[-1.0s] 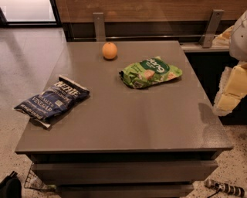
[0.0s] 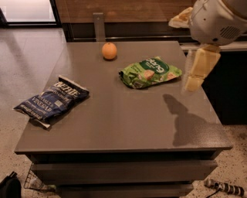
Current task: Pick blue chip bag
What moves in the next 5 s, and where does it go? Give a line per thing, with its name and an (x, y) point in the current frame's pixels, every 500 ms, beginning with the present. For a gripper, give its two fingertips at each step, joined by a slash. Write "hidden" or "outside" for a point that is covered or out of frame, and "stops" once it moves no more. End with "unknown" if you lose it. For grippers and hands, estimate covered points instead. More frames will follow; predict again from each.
blue chip bag: (52, 101) (52, 101) (52, 101) (52, 101) (52, 101) (52, 101) (52, 101) (51, 101) (49, 101) (46, 98) (44, 94)
robot gripper with yellow fingers: (187, 92)/(170, 24) (153, 88)/(128, 19) (137, 87)/(109, 22) (119, 88)/(91, 30) (88, 96)/(62, 49) (78, 100)/(51, 55) (70, 106)/(46, 64) (64, 111)/(43, 75) (59, 116)/(41, 86) (51, 109)/(43, 92) (47, 103)/(42, 94)

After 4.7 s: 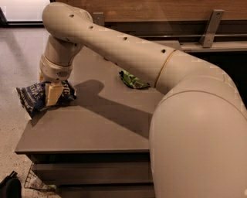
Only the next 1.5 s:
blue chip bag: (45, 96) (44, 92) (43, 84) (42, 77)
robot gripper with yellow fingers: (49, 106)/(43, 95) (46, 102)/(42, 93) (45, 93)/(41, 86) (44, 86)/(41, 80)

